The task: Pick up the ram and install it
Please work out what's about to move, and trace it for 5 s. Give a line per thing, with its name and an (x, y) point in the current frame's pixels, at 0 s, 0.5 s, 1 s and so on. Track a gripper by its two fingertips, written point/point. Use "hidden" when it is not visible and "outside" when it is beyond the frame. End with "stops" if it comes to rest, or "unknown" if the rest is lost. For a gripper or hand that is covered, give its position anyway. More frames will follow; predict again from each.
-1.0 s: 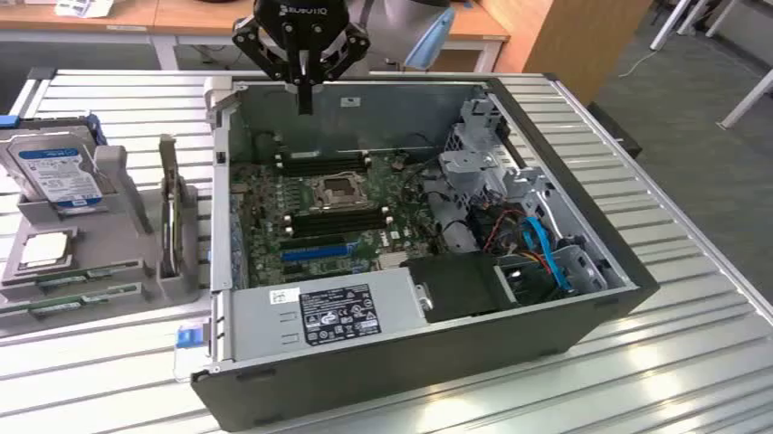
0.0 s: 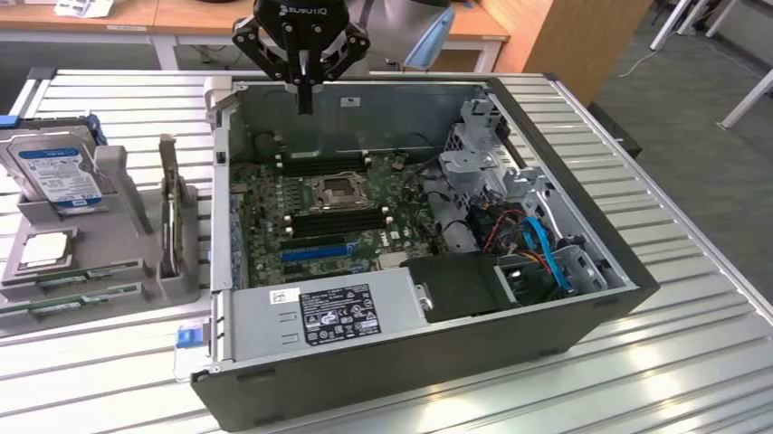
black Robotiq gripper: (302, 113)/(309, 113) (293, 114)/(300, 114) (284, 114)/(292, 114) (276, 114)/(283, 114) (267, 114)/(274, 114) (255, 115)/(262, 115) (240, 115)/(247, 115) (227, 116)/(234, 116) (214, 117)/(221, 117) (201, 118)/(208, 118) (188, 119)/(196, 119)

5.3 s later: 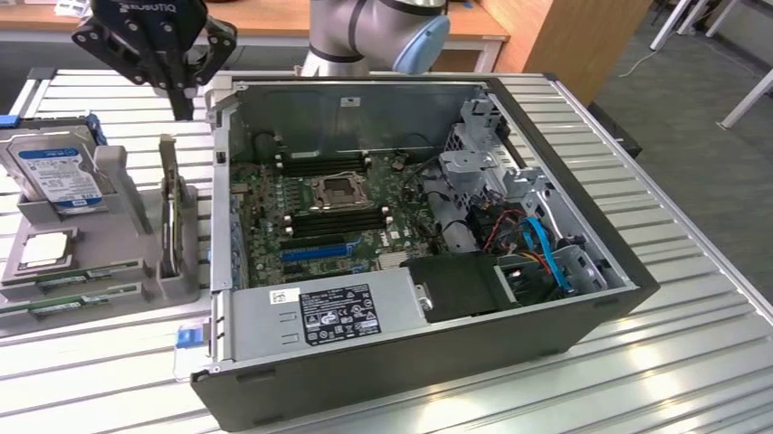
black Robotiq gripper: (180, 119)/(188, 119) (170, 120)/(178, 120) (160, 120)/(169, 120) (150, 121)/(158, 121) (136, 121)/(145, 121) (123, 122)/(131, 122) (110, 123)/(119, 123) (98, 124)/(107, 124) (87, 125)/(95, 124) (72, 126)/(81, 125) (56, 127)/(65, 126)

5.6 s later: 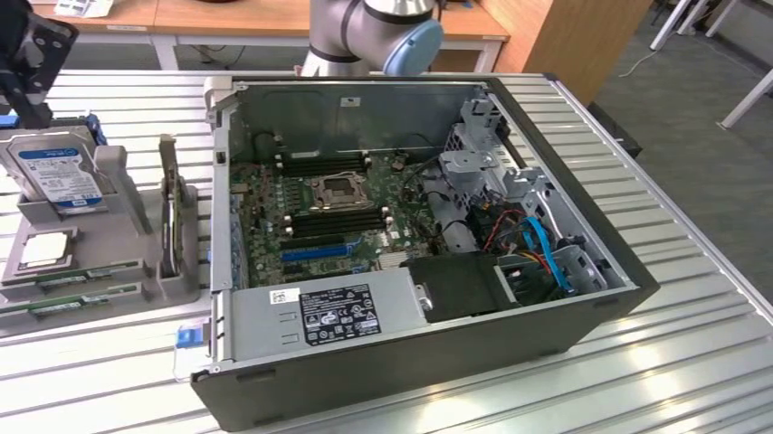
black Robotiq gripper: (34, 128)/(44, 127) (19, 128)/(30, 127) (5, 129)/(16, 128) (3, 129)/(14, 128) (2, 130)/(13, 129) (1, 131)/(12, 130) stops

